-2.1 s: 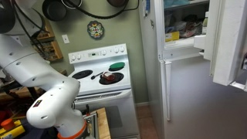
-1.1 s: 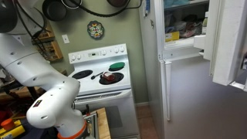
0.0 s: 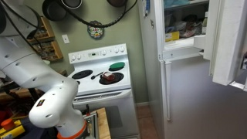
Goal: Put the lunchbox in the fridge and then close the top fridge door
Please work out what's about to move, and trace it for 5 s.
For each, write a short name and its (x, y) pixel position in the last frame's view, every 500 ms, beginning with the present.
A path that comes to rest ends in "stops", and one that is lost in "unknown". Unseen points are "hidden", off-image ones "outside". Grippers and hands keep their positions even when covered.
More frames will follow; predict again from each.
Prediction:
white freezer door: (226, 37) (226, 37) (226, 37) (226, 37) (226, 37) (226, 37) (226, 37) (226, 37) (224, 36) (217, 34) (210, 31)

